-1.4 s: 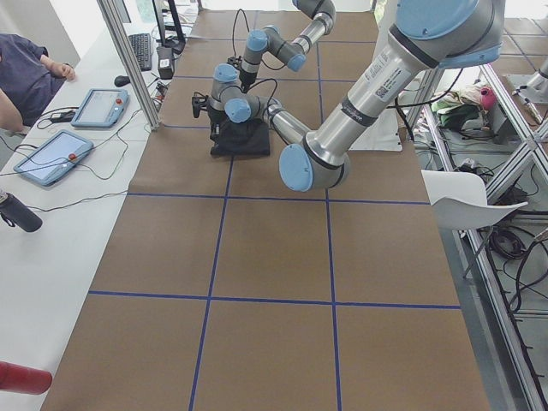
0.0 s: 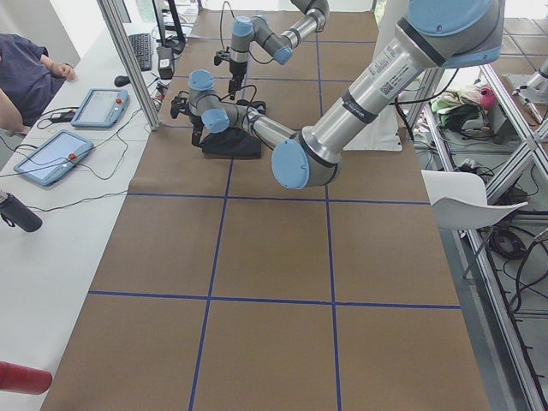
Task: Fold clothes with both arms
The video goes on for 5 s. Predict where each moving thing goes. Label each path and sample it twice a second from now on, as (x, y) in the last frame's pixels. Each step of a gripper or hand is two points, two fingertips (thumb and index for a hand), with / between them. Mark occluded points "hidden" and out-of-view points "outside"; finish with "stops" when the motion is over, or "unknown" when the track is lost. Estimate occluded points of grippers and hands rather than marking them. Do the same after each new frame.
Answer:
robot's left gripper: (196, 145)/(201, 129) (200, 161)/(207, 144) (203, 164)/(210, 147) stops
robot's right gripper: (232, 99)/(238, 90) (255, 115)/(258, 103) (261, 120)/(262, 108) (260, 119)/(260, 112) (259, 116)/(259, 114) (253, 110)/(253, 110) (237, 96)/(237, 96) (218, 91)/(218, 91) (216, 98)/(216, 98) (235, 118)/(236, 112) (244, 126)/(246, 110)

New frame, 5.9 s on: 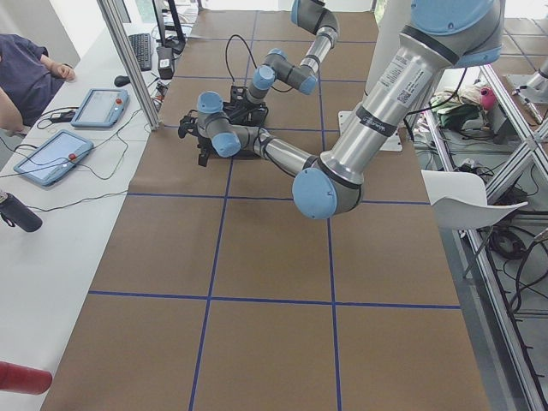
robot's left gripper: (204, 165)/(211, 148) (204, 165)/(211, 148) (204, 165)/(211, 147) (204, 165)/(211, 147) (204, 164)/(211, 147) (199, 181)/(209, 163) (197, 207)/(211, 189) (219, 268)/(232, 244) (253, 304)/(259, 273) (271, 304)/(276, 272) (262, 297)/(268, 265)
robot's right gripper: (244, 121)/(244, 113) (233, 109)/(233, 108) (215, 103)/(215, 103) (208, 110)/(206, 100) (205, 101)/(203, 87) (210, 82)/(209, 69) (229, 56)/(226, 45) (249, 33)/(246, 24) (269, 16)/(267, 8) (282, 10)/(280, 3) (288, 8)/(287, 1)

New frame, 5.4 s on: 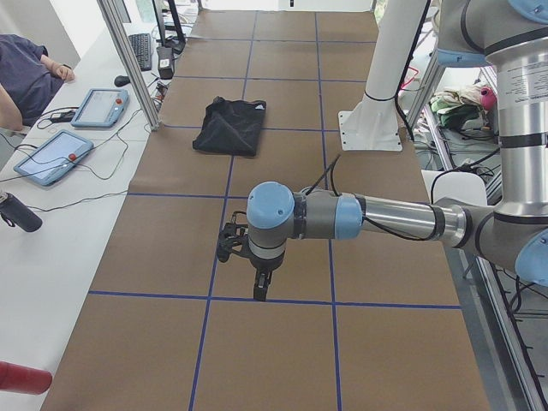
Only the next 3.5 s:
seated person's hand: (71, 69)/(74, 79) (66, 73)/(66, 82) (63, 75)/(62, 84) stops

